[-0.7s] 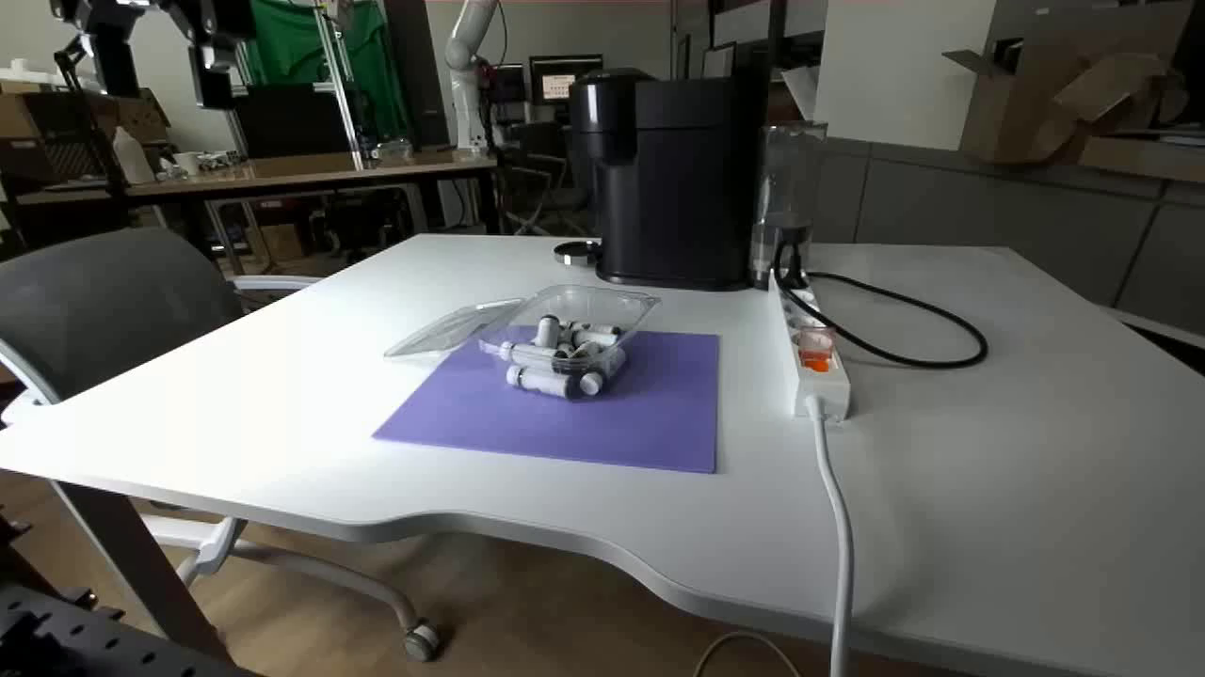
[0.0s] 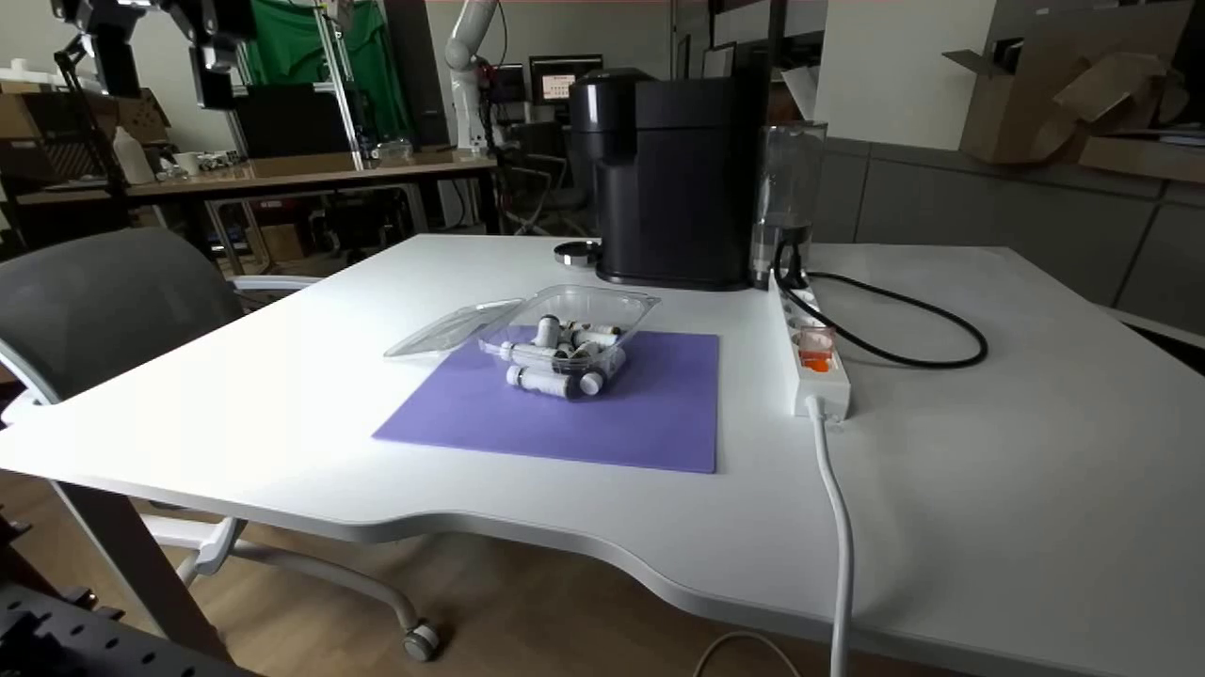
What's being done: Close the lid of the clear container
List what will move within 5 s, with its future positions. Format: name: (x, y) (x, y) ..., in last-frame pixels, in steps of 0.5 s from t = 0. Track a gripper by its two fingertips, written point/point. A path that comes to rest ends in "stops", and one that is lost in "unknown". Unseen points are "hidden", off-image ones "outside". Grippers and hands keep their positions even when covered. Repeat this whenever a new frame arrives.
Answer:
gripper: (219, 108)/(130, 97) (277, 103)/(185, 109) (434, 114)/(348, 155) (456, 152)/(372, 192) (453, 212)/(368, 253) (465, 238)/(390, 283) (466, 251)/(413, 308) (458, 270)/(416, 334) (467, 295)/(427, 357) (466, 312)/(432, 374) (448, 302)/(423, 364)

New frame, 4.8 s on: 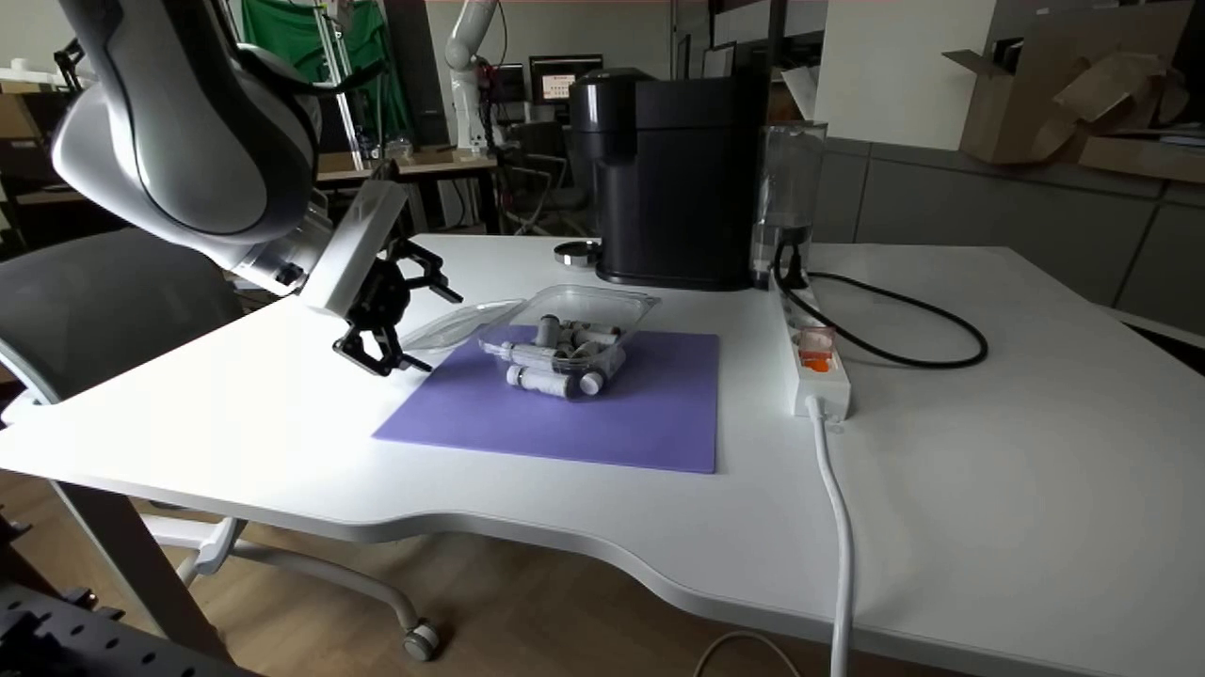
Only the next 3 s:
clear plastic container lid: (458, 325) (460, 306) (463, 287) (470, 265) (484, 243) (519, 249) (567, 316)
gripper: (455, 304)/(427, 366) (443, 293)/(421, 355) (445, 257)/(427, 321) (456, 202)/(439, 269) (479, 162)/(447, 236) (540, 140)/(488, 215) (607, 194)/(530, 243)

